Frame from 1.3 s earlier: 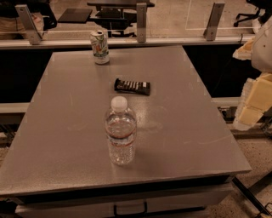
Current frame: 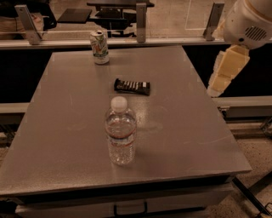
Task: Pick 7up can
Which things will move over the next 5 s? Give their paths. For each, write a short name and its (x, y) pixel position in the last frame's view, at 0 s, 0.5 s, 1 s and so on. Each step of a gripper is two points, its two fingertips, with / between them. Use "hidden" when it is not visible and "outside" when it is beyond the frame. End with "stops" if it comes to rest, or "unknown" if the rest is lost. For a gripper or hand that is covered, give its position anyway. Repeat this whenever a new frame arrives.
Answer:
robot gripper: (212, 94)/(214, 35) (191, 76)/(201, 27) (167, 60)/(180, 20) (153, 53)/(166, 16) (139, 51)/(151, 16) (129, 51)/(142, 19) (120, 53)/(134, 24) (112, 56)/(127, 29) (105, 56)/(120, 32) (99, 55)/(112, 33) (93, 53)/(104, 33)

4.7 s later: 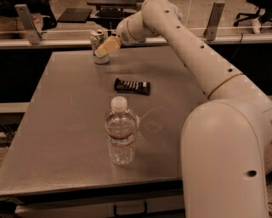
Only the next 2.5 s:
white and green 7up can: (100, 47) (100, 47) (100, 47) (99, 47) (99, 43) (99, 38)
robot gripper: (97, 54)/(109, 32) (91, 52)/(101, 34) (87, 52)/(95, 34) (88, 48)/(92, 41) (89, 43)/(92, 37) (90, 38)/(92, 32)

